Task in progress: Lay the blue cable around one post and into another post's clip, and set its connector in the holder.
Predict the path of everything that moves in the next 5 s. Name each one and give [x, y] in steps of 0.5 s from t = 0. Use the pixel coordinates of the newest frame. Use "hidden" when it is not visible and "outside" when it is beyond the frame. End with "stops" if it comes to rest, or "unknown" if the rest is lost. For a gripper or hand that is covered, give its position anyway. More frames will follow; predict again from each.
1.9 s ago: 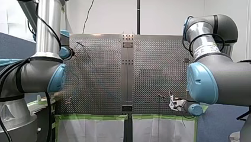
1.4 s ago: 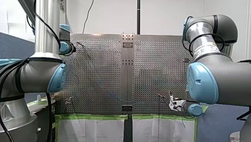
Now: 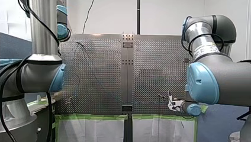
robot's left gripper: [65, 37] [68, 27] [69, 32] [72, 33] [73, 33] [73, 33] [72, 32] [70, 32] [68, 31] [67, 31] [65, 29]

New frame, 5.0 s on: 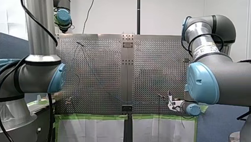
robot's left gripper: [65, 29] [63, 25] [62, 23] [62, 20] [69, 22] [76, 23] [79, 23] [87, 35] [93, 50] [97, 66] [101, 83]

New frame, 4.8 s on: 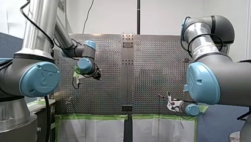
robot's left gripper: [99, 76] [110, 84] [124, 83] [138, 86] [151, 97] [165, 109] [155, 122] [158, 107] [154, 103] [154, 100] [151, 100]

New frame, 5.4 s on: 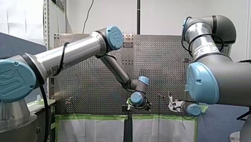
blue cable: [100, 84] [101, 84] [102, 84] [103, 83] [104, 83] [104, 82] [105, 82] stops
robot's left gripper: [149, 107] [150, 105] [150, 101] [153, 99] [151, 97] [150, 96] [150, 101] [148, 99] [146, 99] stops
robot's right gripper: [178, 104] [178, 104] [182, 104] [185, 103] [185, 103] [187, 103] [189, 101] [189, 100] [189, 99] [189, 98] [190, 98]

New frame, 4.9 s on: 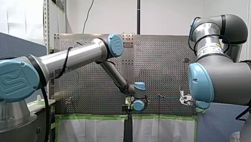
robot's left gripper: [145, 98] [148, 98] [151, 100] [151, 104] [151, 96] [152, 98] [152, 97] [151, 97] [151, 97] [149, 95] [148, 84]

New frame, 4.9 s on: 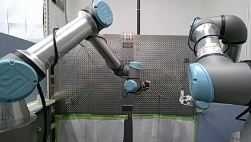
robot's left gripper: [148, 87] [146, 80] [144, 77] [130, 74] [114, 72] [103, 66] [91, 58] [85, 59] [73, 53] [64, 54] [69, 52]

